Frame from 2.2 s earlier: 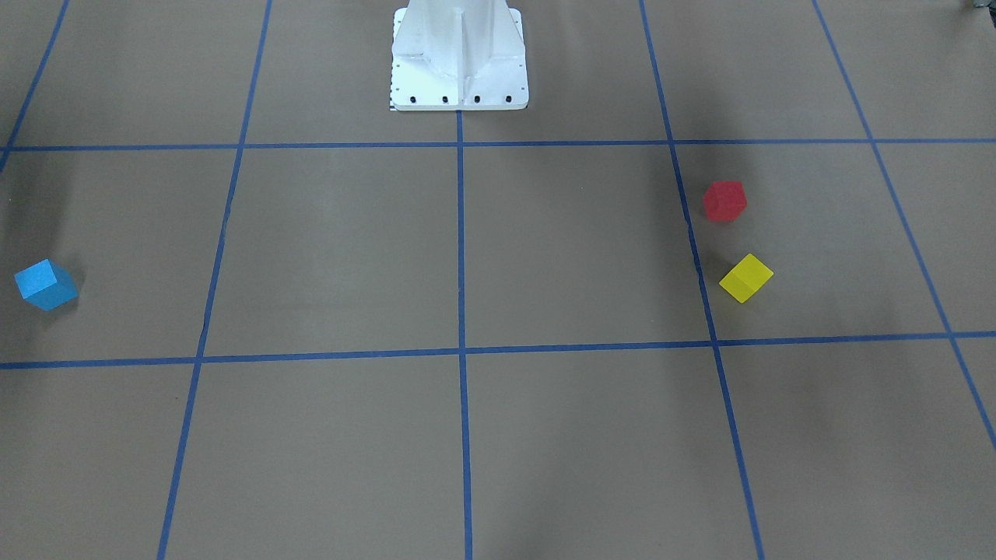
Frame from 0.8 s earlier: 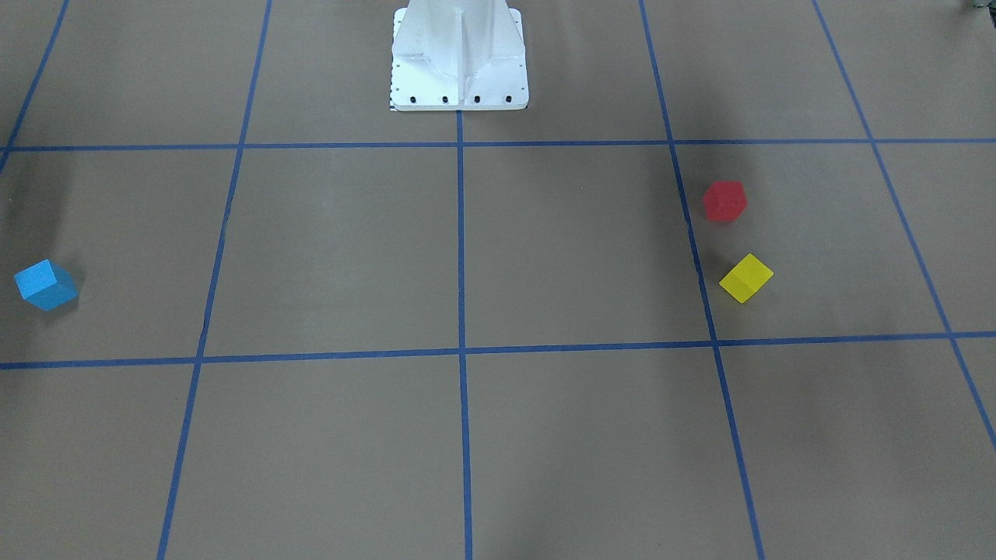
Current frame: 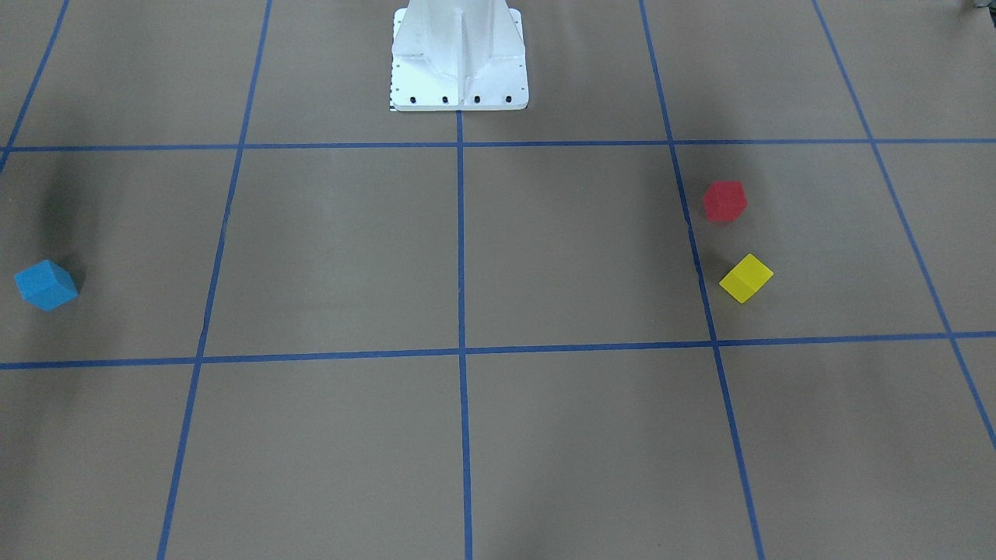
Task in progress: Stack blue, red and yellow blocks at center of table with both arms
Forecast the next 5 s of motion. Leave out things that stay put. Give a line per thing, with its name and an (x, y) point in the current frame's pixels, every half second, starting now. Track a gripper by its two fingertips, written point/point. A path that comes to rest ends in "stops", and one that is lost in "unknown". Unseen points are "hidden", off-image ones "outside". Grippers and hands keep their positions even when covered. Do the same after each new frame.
blue block: (47, 285) (47, 285) (47, 285) (47, 285) (47, 285) (48, 285) (59, 292) (94, 315) (175, 325) (317, 318) (459, 311)
robot's right gripper: outside (38, 261)/outside (54, 259)/outside (54, 266)/outside (60, 277)/(5, 308) (66, 277)/(17, 306) (65, 285)/(33, 303) (56, 307)/(18, 327) (245, 323)/(203, 336) (438, 323)/(402, 328) (477, 309)/(444, 314)

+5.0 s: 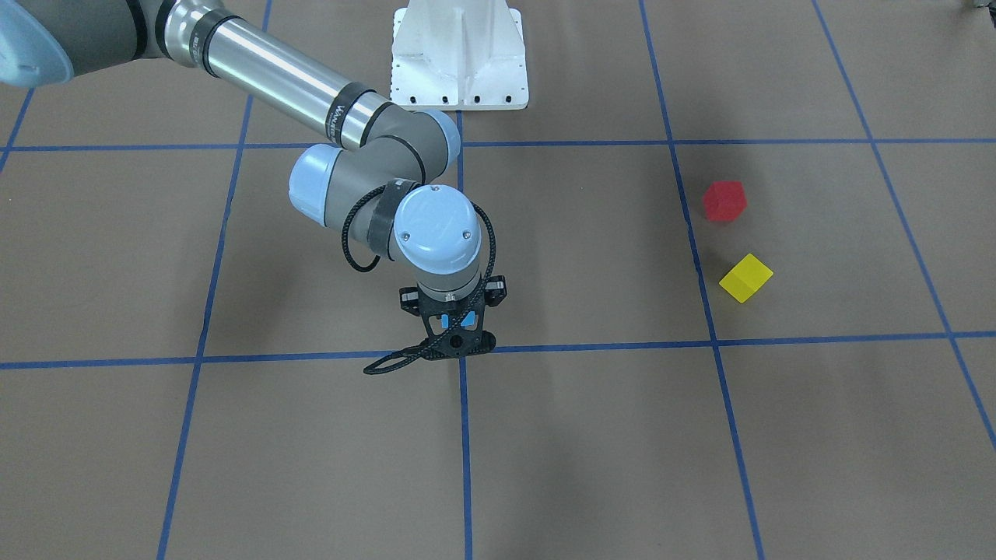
robot's left gripper: outside outside outside outside (906, 180)/(852, 186) (790, 183)/(741, 188) (754, 200)/(706, 205) (749, 200)/(701, 204) (762, 199)/(713, 201) (751, 196)/(701, 197) (751, 197)/(702, 198)
robot's right gripper: (477, 309)/(444, 314) (487, 302)/(455, 307) (491, 300)/(444, 307) (505, 305)/(443, 313) (406, 335)/(336, 340) (295, 345)/(225, 351) (281, 347)/(211, 355) (279, 347)/(209, 354) stops

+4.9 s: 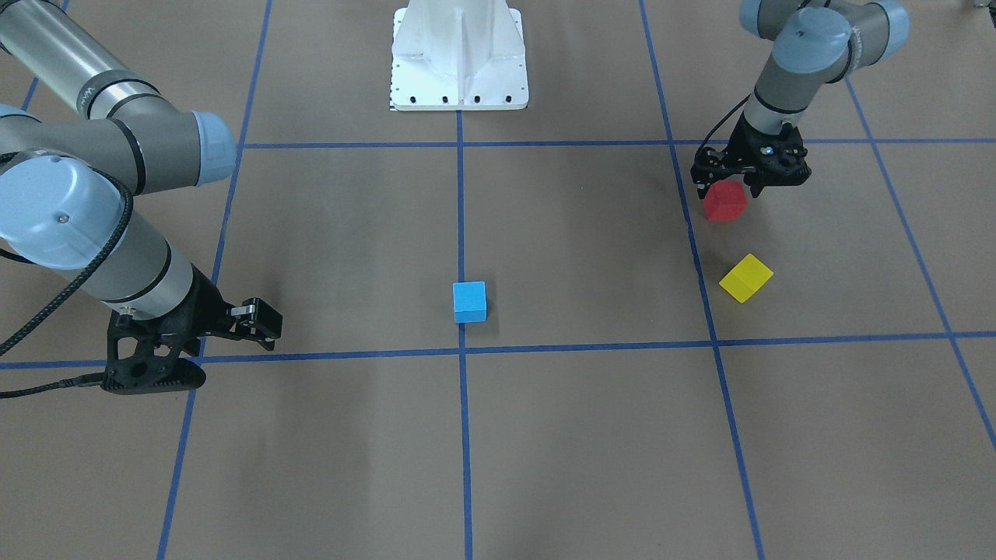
red block: (724, 201) (723, 201) (717, 202) (669, 213) (620, 225) (573, 241) (528, 263) (483, 284) (471, 291) stops
robot's left gripper: (750, 196)/(701, 197) (748, 200)/(704, 201) (730, 197)/(702, 197) (696, 185)/(666, 184) (616, 222)/(582, 224) (527, 287)/(492, 288) (498, 301)/(463, 302) (487, 294)/(453, 297) (487, 293)/(454, 295) (492, 289)/(447, 292) (493, 279)/(433, 281)
robot's right gripper: (273, 347)/(204, 353) (269, 347)/(201, 353) (265, 347)/(196, 353) (257, 350)/(188, 356) (251, 352)/(181, 359) (250, 352)/(180, 359) stops

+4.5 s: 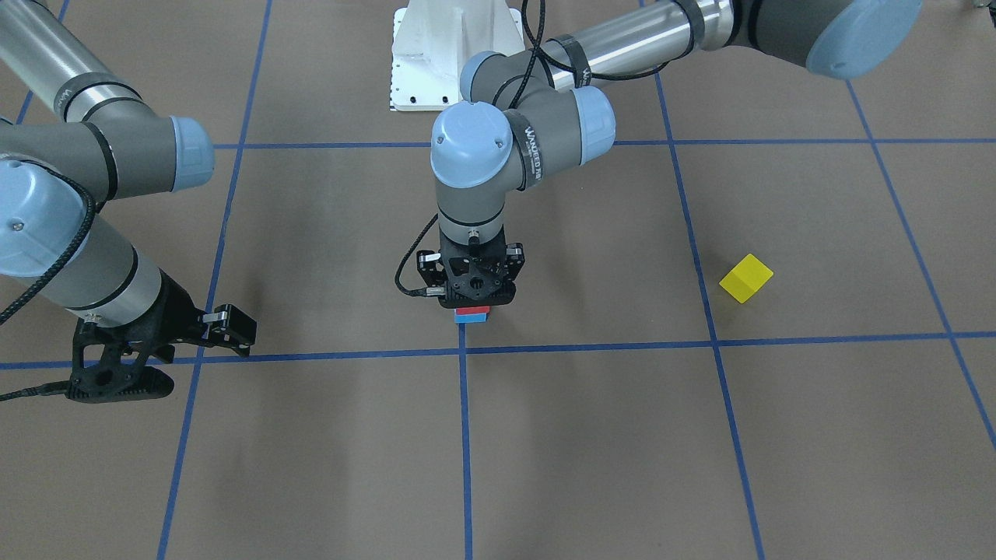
yellow block: (745, 278) (745, 278) (745, 278) (745, 278) (745, 278) (745, 278) (745, 278) (745, 278) (745, 278) (748, 269) (703, 263)
robot's left gripper: (490, 290)/(450, 293) (492, 279)/(433, 281) (602, 267)/(537, 266) (764, 252)/(704, 263) (783, 284)/(737, 305) (783, 286)/(739, 306) (785, 280)/(741, 300) (771, 273)/(728, 293) (765, 260)/(723, 278) (754, 254)/(728, 264) (739, 229)/(711, 240)

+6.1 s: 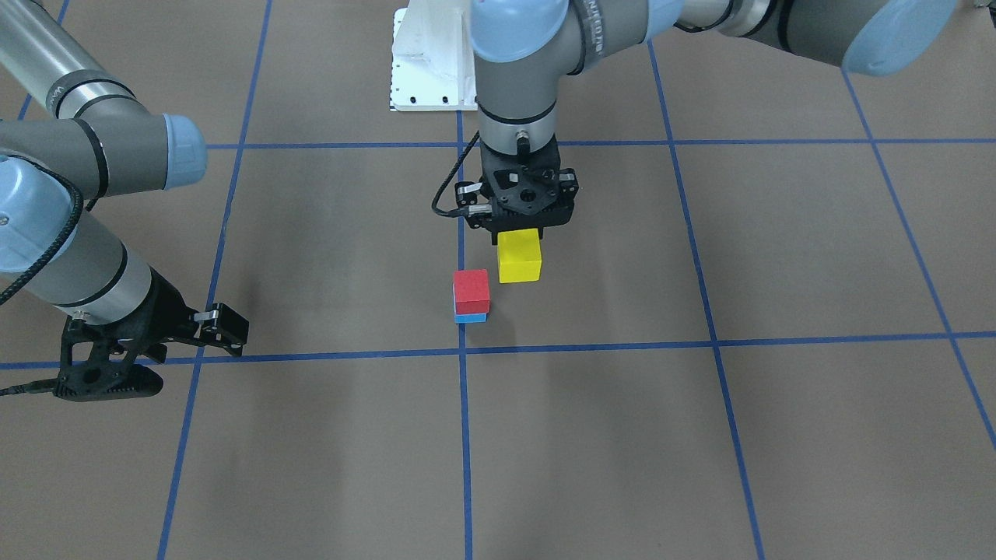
yellow block: (518, 255) (494, 267) (472, 278) stops
robot's left gripper: (537, 236)/(499, 240) (499, 254)/(462, 259) (488, 259)/(452, 263) (488, 256)/(452, 260) (489, 256)/(453, 259) (489, 255)/(452, 259) (499, 249)/(437, 255) (590, 237)/(522, 238) (886, 250)/(811, 248) outside outside
robot's right gripper: (240, 353)/(169, 360) (240, 353)/(169, 360) (240, 353)/(169, 360) (240, 353)/(169, 360) (238, 354)/(167, 361) (237, 355)/(166, 361) (232, 357)/(160, 363) (160, 371)/(82, 381) outside outside outside

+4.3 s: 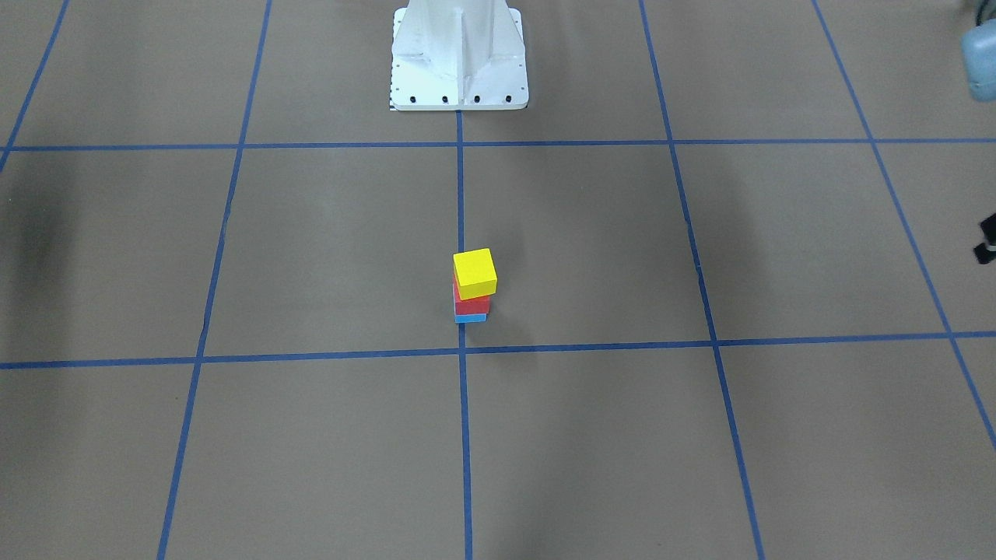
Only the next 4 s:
robot's left gripper: outside/(980, 258) outside outside outside stops

